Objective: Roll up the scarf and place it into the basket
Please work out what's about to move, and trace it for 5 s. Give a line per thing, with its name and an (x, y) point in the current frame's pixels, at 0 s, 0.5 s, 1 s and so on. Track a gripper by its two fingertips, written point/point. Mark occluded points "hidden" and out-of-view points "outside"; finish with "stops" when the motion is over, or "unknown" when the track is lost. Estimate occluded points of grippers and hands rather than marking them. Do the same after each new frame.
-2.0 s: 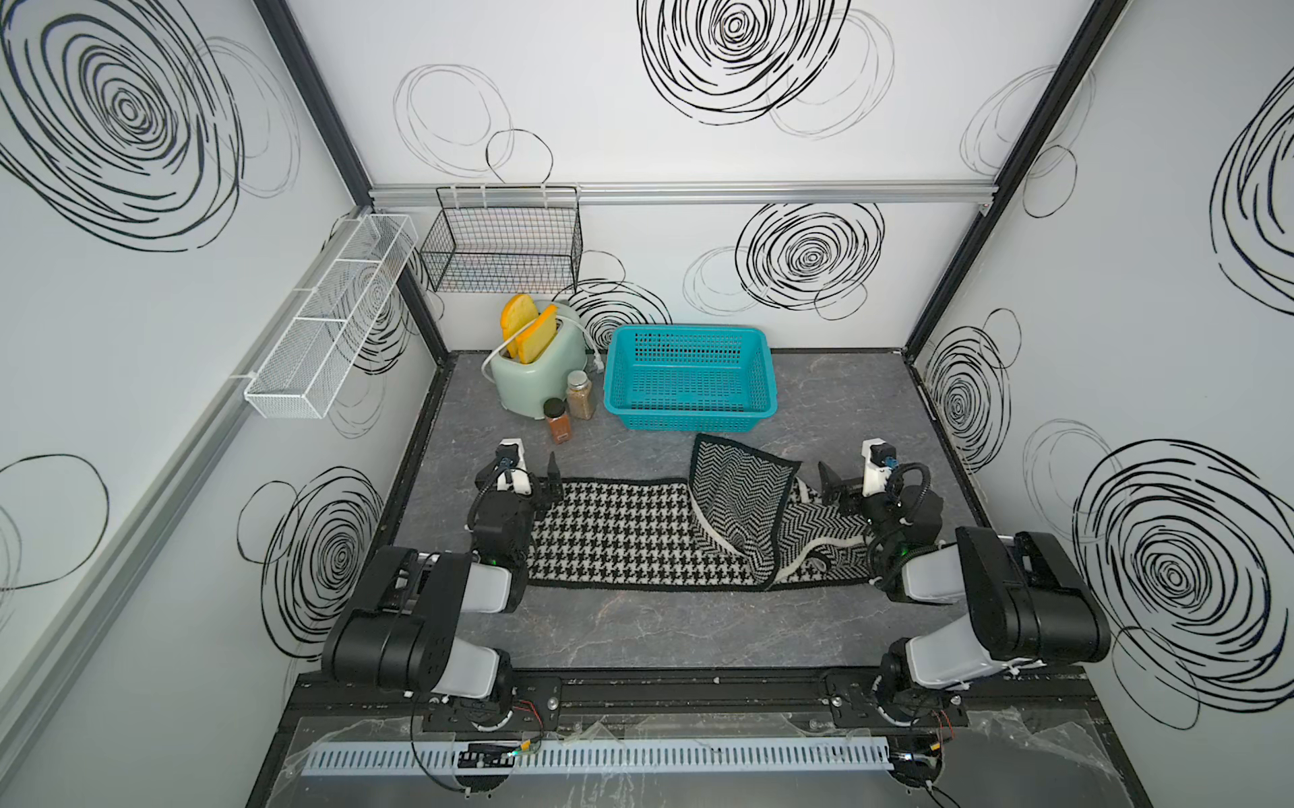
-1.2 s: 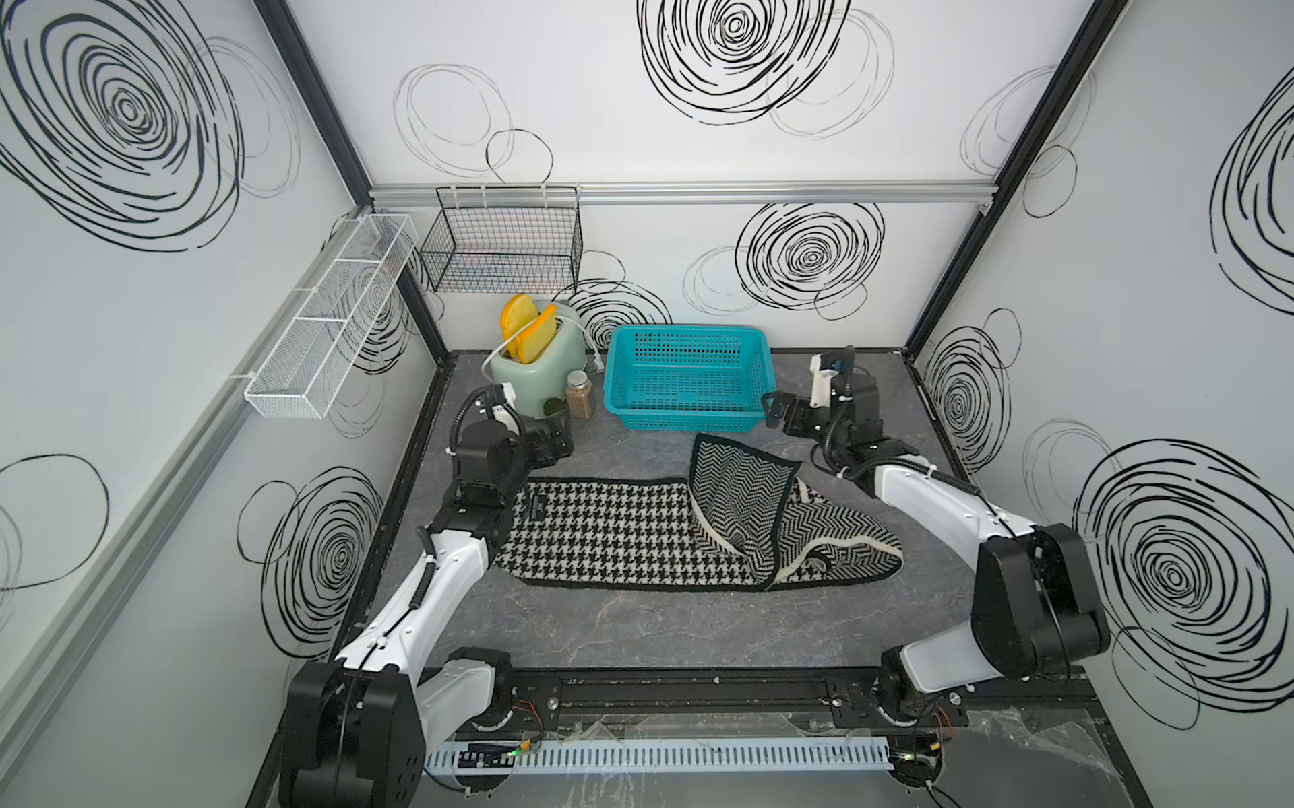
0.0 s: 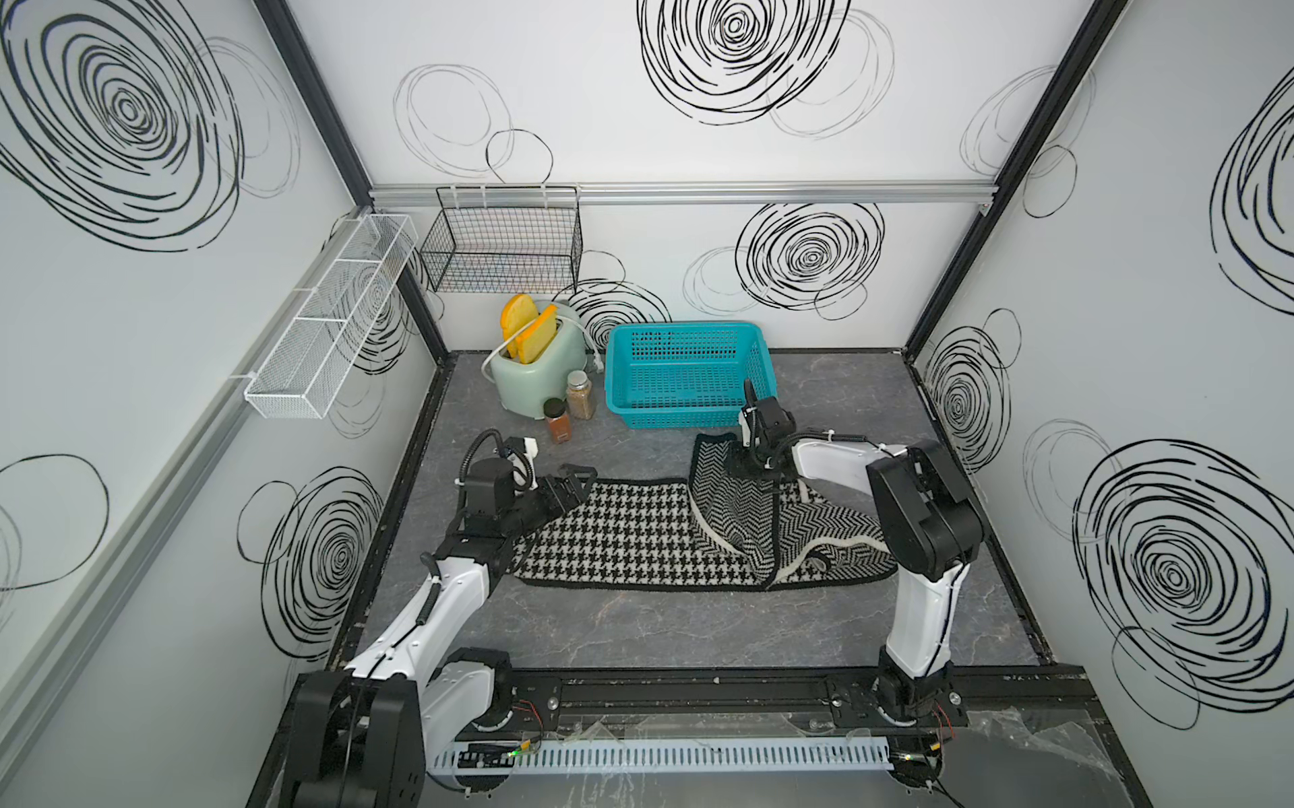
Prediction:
black and white patterned scarf: (708, 525) (729, 511) (800, 478) (825, 465) (801, 475) (795, 482) (797, 484) (796, 485) (791, 486) (771, 495) (732, 506)
left gripper: (596, 473)/(586, 497) (601, 478)/(591, 500) (604, 486)/(594, 507) (584, 491)/(576, 509) (593, 475)/(585, 495) (621, 462)/(615, 483) (642, 466)/(637, 488) (615, 470)/(609, 492) (550, 477)/(539, 497) (586, 438)/(572, 461) (695, 358)/(673, 392)
right gripper: (728, 452)/(730, 467) (765, 349)/(767, 367) (924, 179)/(923, 227) (1002, 168)/(995, 225) (961, 201)/(949, 243) (935, 236)/(927, 280) (932, 269)/(928, 317) (933, 291)/(928, 340) (937, 296)/(929, 342) (908, 318)/(904, 361) (838, 366)/(842, 405)

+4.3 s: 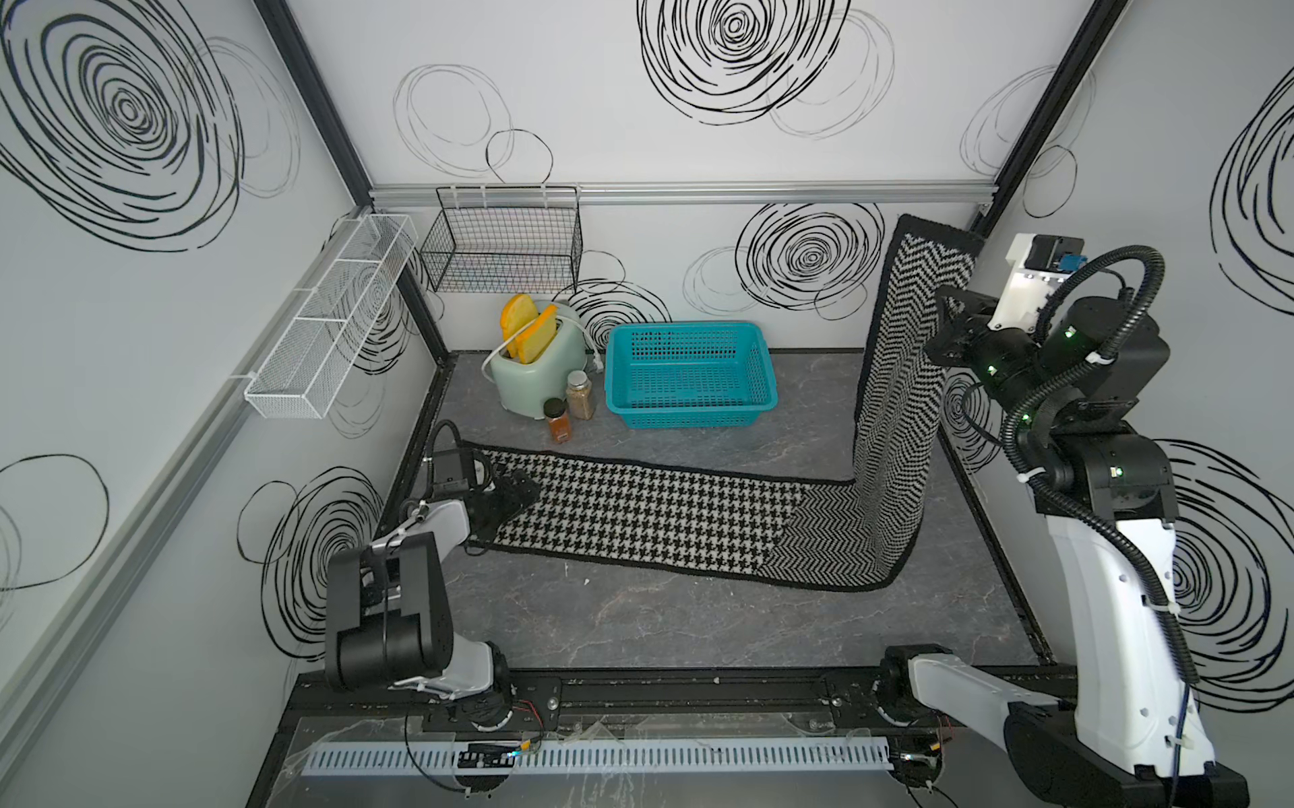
black and white patterned scarf: (789, 489) (744, 505) (714, 508) (704, 512) (704, 515) (699, 513) (677, 507) (665, 505) (662, 503) (654, 501) (638, 504)
left gripper: (540, 483)/(530, 503) (655, 370)/(635, 398) (756, 339)/(729, 383) (784, 349)/(755, 396) (778, 375)/(761, 405) (755, 375)/(746, 388) (677, 354)/(671, 368) (640, 387)/(634, 397) (635, 380)/(629, 392) (615, 368)/(609, 379) (596, 380)/(590, 390)
right gripper: (938, 297)/(930, 343) (863, 349)/(865, 388) (801, 390)/(806, 432) (780, 437)/(786, 463) (778, 453)/(784, 475) (778, 461)/(784, 486) (835, 400)/(843, 437) (811, 453)/(823, 477) (804, 497)/(824, 520) (809, 521)/(831, 541) (812, 519)/(834, 537)

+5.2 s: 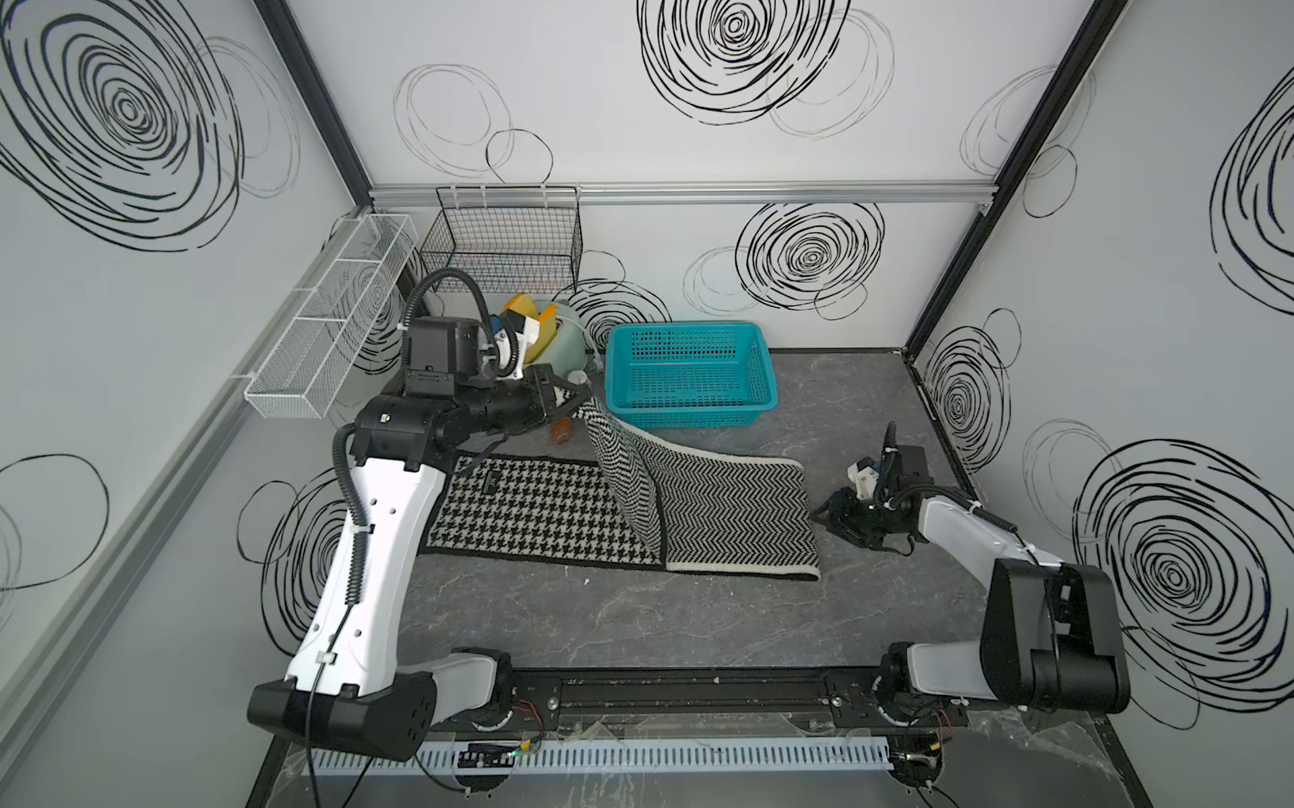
black and white patterned scarf: (631, 507) (631, 511) (633, 513) (627, 509) (613, 503) (603, 501) (599, 501) (616, 500) (679, 489) (687, 497) (685, 499)
left gripper: (592, 392)/(586, 402) (574, 410)/(568, 420) (560, 438)/(554, 450) (534, 424)/(528, 436) (505, 416)/(501, 428) (487, 410)/(484, 424) (485, 411)/(482, 425) (505, 419)/(501, 431) (557, 435)/(553, 448) (553, 457)/(549, 469) (548, 459)/(544, 471)
right gripper: (811, 515)/(833, 533) (797, 507)/(817, 525) (795, 517)/(815, 533) (793, 519)/(813, 535) (789, 503)/(809, 523) (783, 506)/(805, 526) (770, 505)/(790, 523) (790, 502)/(807, 518) (846, 464)/(850, 478) (856, 482)/(857, 497) (837, 461)/(837, 479)

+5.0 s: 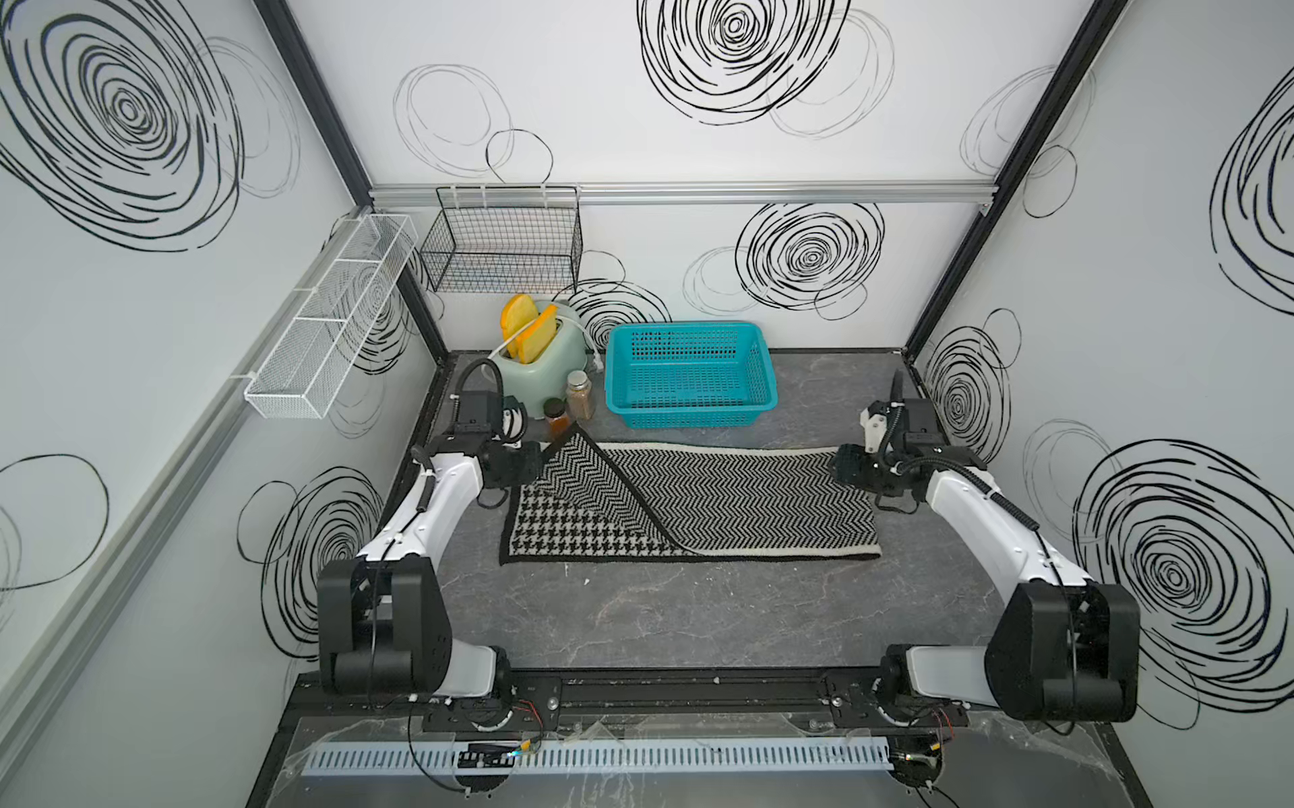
left gripper: (548, 459)/(544, 471) (557, 456)/(553, 470) (601, 449)/(596, 468) (683, 480)/(677, 504) (675, 504)/(668, 528) (693, 446)/(689, 471) (629, 507)/(621, 531) (602, 491)/(592, 513) (642, 477)/(637, 497) (595, 509)/(587, 527) (610, 500)/(602, 520)
right gripper: (837, 461)/(837, 479) (792, 491)/(811, 506) (785, 509)/(805, 523) (796, 517)/(818, 533) (803, 519)/(825, 535) (805, 519)/(827, 535) (809, 519)/(829, 535) stops

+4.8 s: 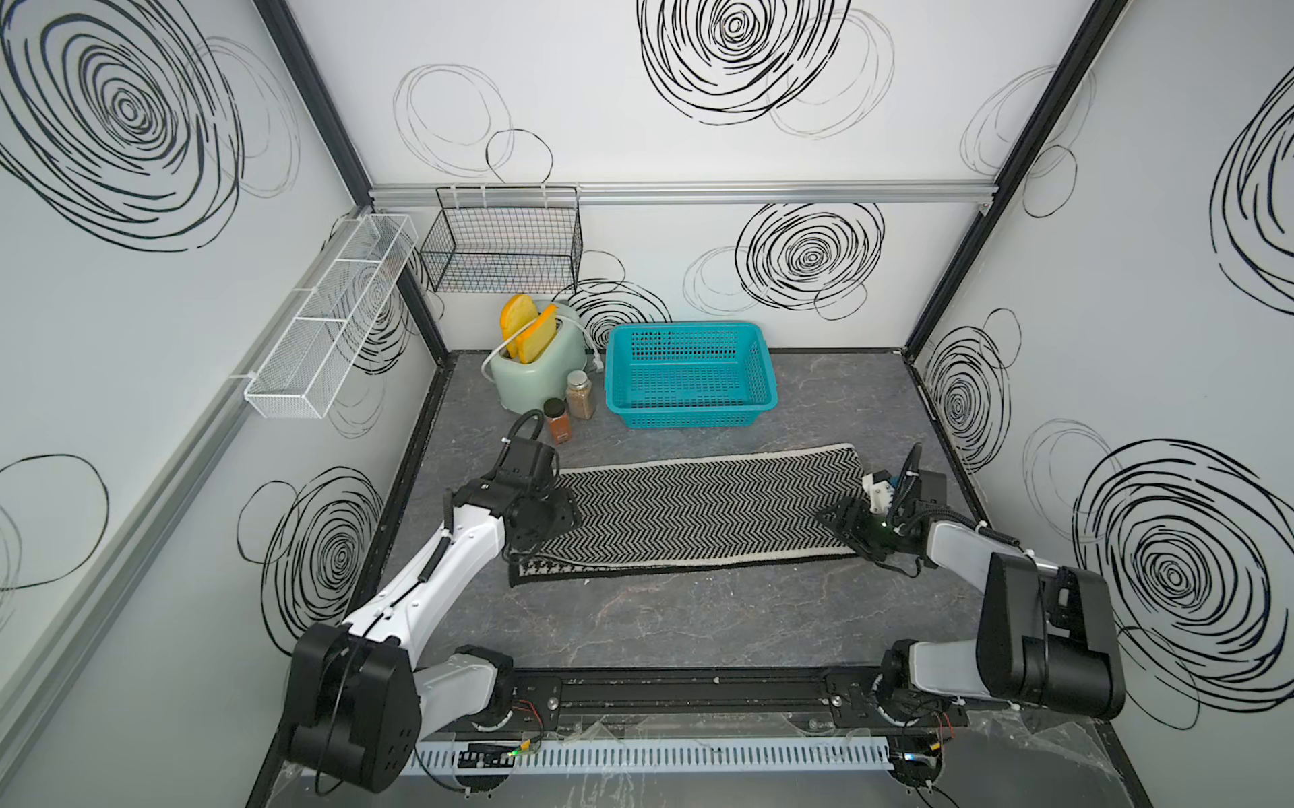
black and white patterned scarf: (693, 513) (687, 513) (656, 511) (641, 511) (641, 511) (642, 513) (714, 495) (738, 491) (731, 494) (712, 499) (697, 509)
left gripper: (578, 511)/(570, 529) (628, 491)/(618, 513) (570, 501)/(548, 522) (552, 500)/(534, 520) (549, 503)/(534, 522) (556, 507)/(541, 525) (637, 517)/(631, 537) (639, 488)/(634, 507) (600, 510)/(592, 527) (596, 526)/(586, 543) (616, 523)/(603, 540)
right gripper: (815, 515)/(835, 533) (814, 507)/(834, 527) (804, 483)/(826, 504) (809, 487)/(835, 509) (800, 498)/(825, 519) (800, 512)/(821, 528) (851, 444)/(861, 460) (865, 423)/(873, 441) (848, 426)/(856, 446) (797, 438)/(806, 460) (731, 458)/(741, 478)

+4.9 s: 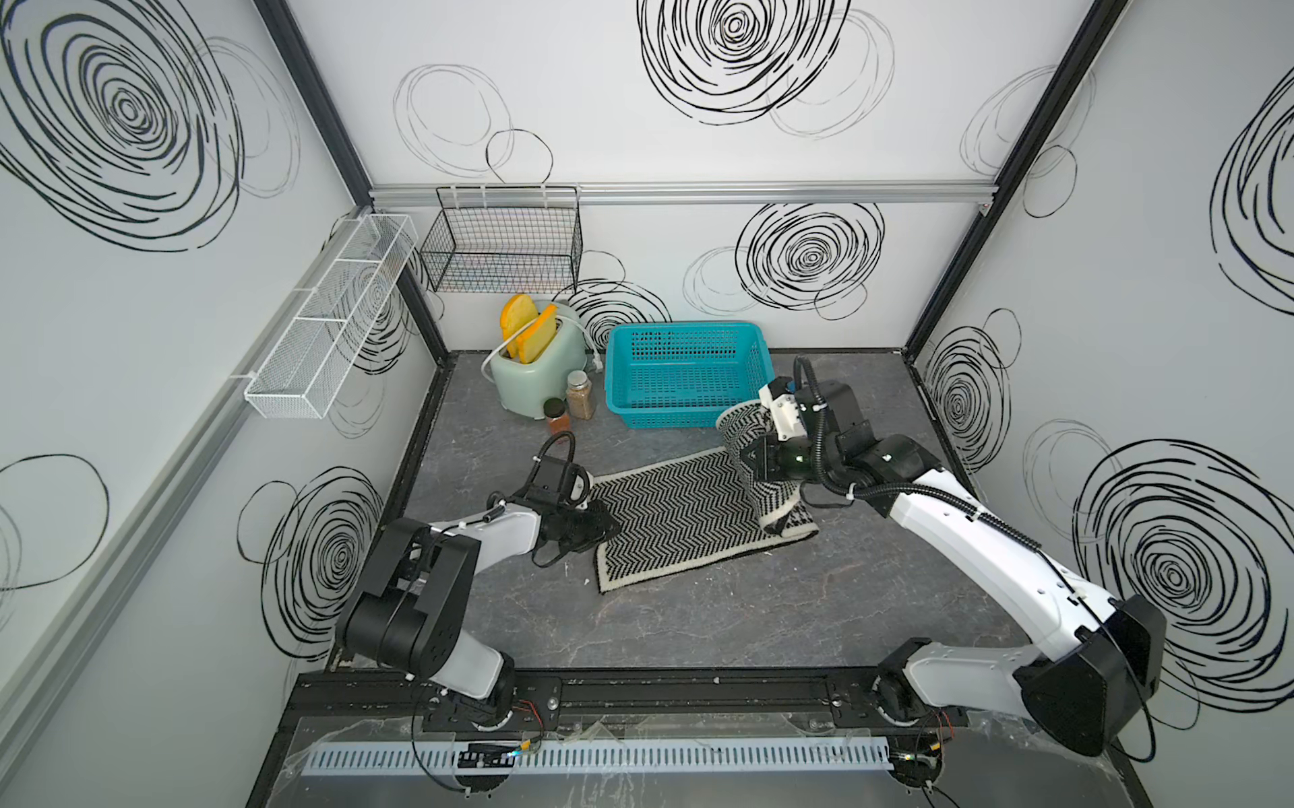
black and white patterned scarf: (700, 507) (688, 516) (679, 523) stops
left gripper: (621, 523)/(609, 539) (597, 524)/(581, 542) (578, 525)/(558, 543) (578, 524)/(558, 542) (578, 523)/(558, 541) (565, 502)/(551, 520) (588, 489)/(582, 512) (611, 519)/(604, 543) (621, 537)/(610, 557) (680, 481)/(671, 502) (682, 500)/(669, 519)
right gripper: (742, 452)/(752, 473) (686, 482)/(698, 500) (641, 504)/(655, 520) (640, 498)/(654, 516) (639, 493)/(653, 511) (621, 508)/(636, 526) (681, 491)/(689, 512) (733, 497)/(744, 517) (744, 510)/(765, 529) (753, 477)/(775, 494) (747, 511)/(770, 529)

